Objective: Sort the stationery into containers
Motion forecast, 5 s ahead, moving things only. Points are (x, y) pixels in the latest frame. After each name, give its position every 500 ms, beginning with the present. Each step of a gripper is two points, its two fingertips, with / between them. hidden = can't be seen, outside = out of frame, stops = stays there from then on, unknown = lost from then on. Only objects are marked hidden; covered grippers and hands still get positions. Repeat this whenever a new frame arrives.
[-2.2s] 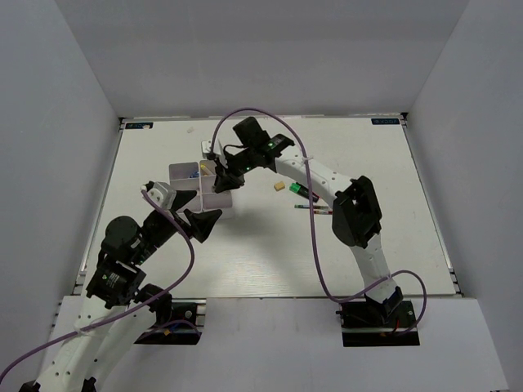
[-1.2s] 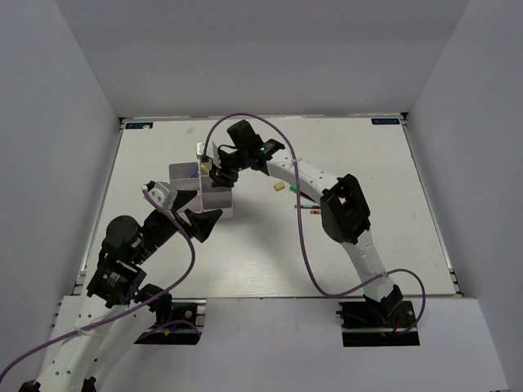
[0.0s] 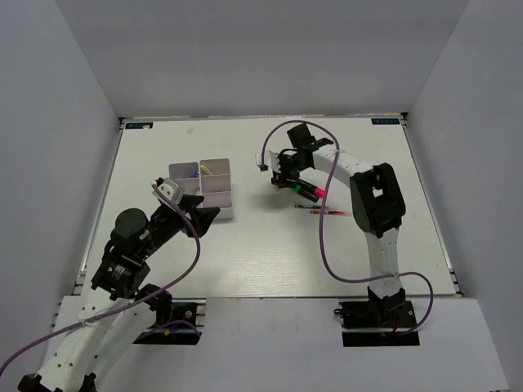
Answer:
yellow eraser: (279, 186) (279, 186) (279, 187) (277, 192) (257, 193) hidden hidden hidden hidden hidden hidden
robot's left gripper: (205, 197)/(219, 207) (206, 198)/(220, 208) (206, 198)/(221, 208) (206, 198)/(221, 208) (205, 197)/(220, 208) (203, 197)/(218, 209) (204, 198)/(218, 210) (204, 198)/(218, 210) (215, 203)/(217, 205) (248, 189)/(249, 190) (278, 183)/(285, 185)
robot's right gripper: (278, 187)/(277, 172) (285, 185)/(280, 170) (283, 192)/(277, 179) (278, 191)/(276, 188) (254, 194)/(252, 190) (224, 186)/(223, 181) (215, 189)/(215, 184) (216, 191)/(215, 177) (230, 176)/(230, 176) (308, 186)/(311, 182) (330, 186)/(330, 186)

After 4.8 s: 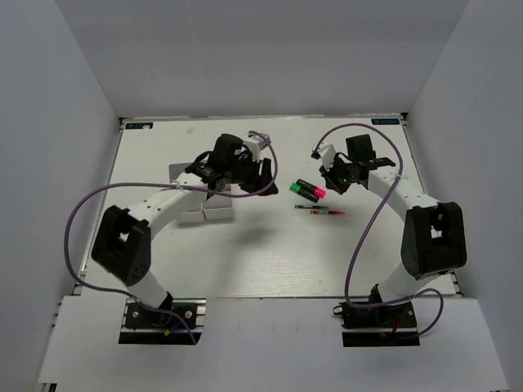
green-capped highlighter: (304, 193) (304, 193) (304, 193) (304, 194) (303, 195) (293, 202) (282, 209) (279, 210) hidden hidden hidden
robot's left gripper: (267, 187)/(277, 191) (288, 187)/(299, 185) (295, 185)/(308, 180) (293, 192)/(305, 187) (293, 193)/(305, 189) (278, 204)/(290, 201) (273, 206)/(283, 204) (269, 208)/(276, 206) (245, 181)/(252, 178) (189, 185)/(195, 178) (171, 195)/(176, 189)
robot's right gripper: (327, 186)/(327, 186) (337, 188)/(337, 188) (344, 184)/(344, 184) (347, 186)/(347, 186) (347, 188)/(347, 188) (346, 191)/(346, 191) (346, 193)/(346, 193) (345, 195)/(345, 195) (344, 196)/(344, 196) (339, 198)/(339, 198) (339, 198)/(339, 198)

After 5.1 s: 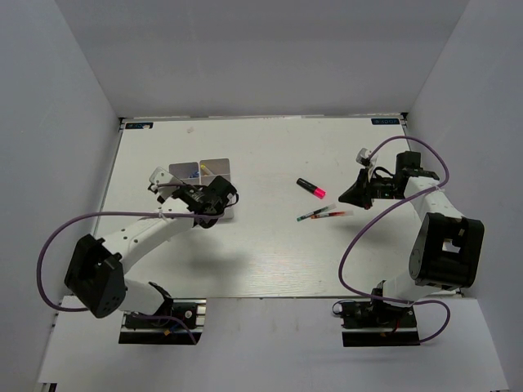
pink-capped highlighter: (311, 188) (311, 188) (311, 188) (311, 188) (311, 188) (311, 188) (311, 188) (311, 188) (311, 188) (303, 190) (269, 189)
robot's left gripper: (171, 196)/(176, 189) (172, 198)/(176, 192) (173, 201)/(178, 194) (168, 207)/(181, 189) (179, 201)/(200, 181) (198, 187)/(226, 186) (194, 195)/(221, 201) (193, 199)/(220, 206) (195, 200)/(222, 207) (195, 200)/(222, 208) (192, 200)/(217, 213)
robot's right gripper: (339, 198)/(339, 198) (339, 199)/(339, 199) (339, 200)/(339, 199) (338, 202)/(340, 197) (336, 193)/(346, 177) (326, 173)/(341, 156) (314, 160)/(324, 151) (303, 179)/(312, 166) (301, 191)/(309, 178) (305, 190)/(307, 185) (263, 179)/(263, 173)

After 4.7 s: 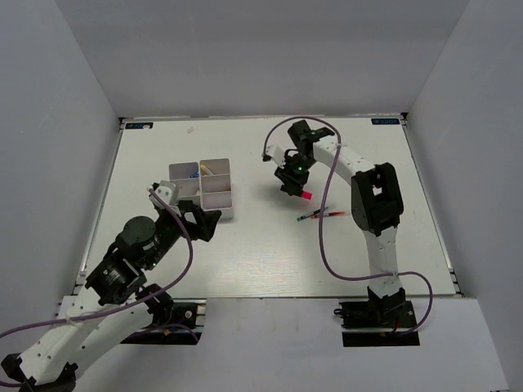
pink-capped highlighter: (297, 192) (242, 186) (215, 190) (190, 196) (177, 199) (181, 204) (186, 208) stops
robot's left gripper: (194, 201)/(219, 210) (193, 203)/(215, 222) (200, 208)/(218, 235) (200, 208)/(218, 235) (200, 208)/(218, 234) (199, 207)/(218, 234) (199, 207)/(218, 233) (202, 207)/(217, 227) (213, 208)/(229, 224) stops
robot's right gripper: (289, 194)/(291, 189) (235, 186)/(234, 180) (189, 199)/(187, 193) (171, 199)/(170, 192) (170, 201)/(169, 194) (173, 205)/(172, 198) (179, 211)/(177, 199) (232, 179)/(232, 179) (297, 208)/(296, 195) (305, 216)/(301, 206) (305, 220)/(303, 214)

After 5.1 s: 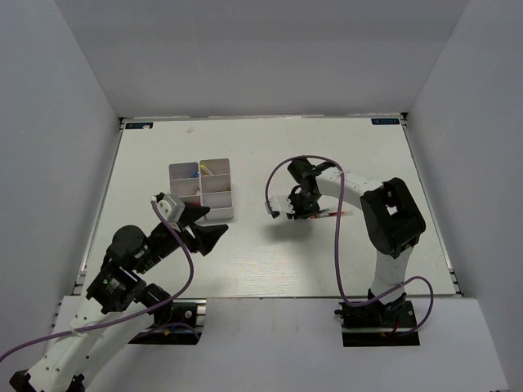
green pen: (316, 212) (271, 174) (227, 181) (210, 196) (208, 194) (207, 206) stops
red pen: (332, 215) (332, 215) (332, 215) (332, 215) (332, 215) (332, 215) (332, 215) (332, 215) (332, 215) (325, 210) (289, 194)
robot's left gripper: (211, 208)/(227, 224) (209, 208)/(225, 224) (208, 211)/(223, 232) (209, 212)/(223, 234) (209, 212)/(223, 234) (209, 212)/(223, 234) (217, 218)/(219, 219) (211, 209)/(226, 225) stops
robot's right gripper: (304, 218)/(303, 216) (263, 182)/(263, 182) (215, 177)/(215, 177) (198, 189)/(198, 189) (197, 189)/(197, 189) (202, 193)/(199, 185) (263, 185)/(263, 185) (313, 213)/(314, 198) (322, 220)/(321, 207) (322, 218)/(322, 215) (277, 176)/(277, 176)

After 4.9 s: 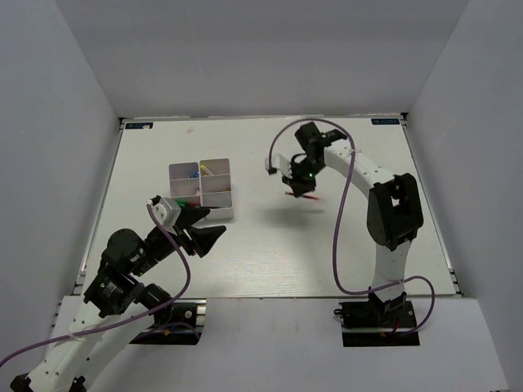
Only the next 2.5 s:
red pen: (305, 197) (238, 183) (206, 191) (206, 200) (207, 205) (207, 205)
robot's right gripper: (295, 196)/(295, 196) (228, 178)/(228, 178) (197, 185)/(197, 185) (202, 191)/(201, 187) (216, 197)/(212, 177) (296, 173)/(316, 153)

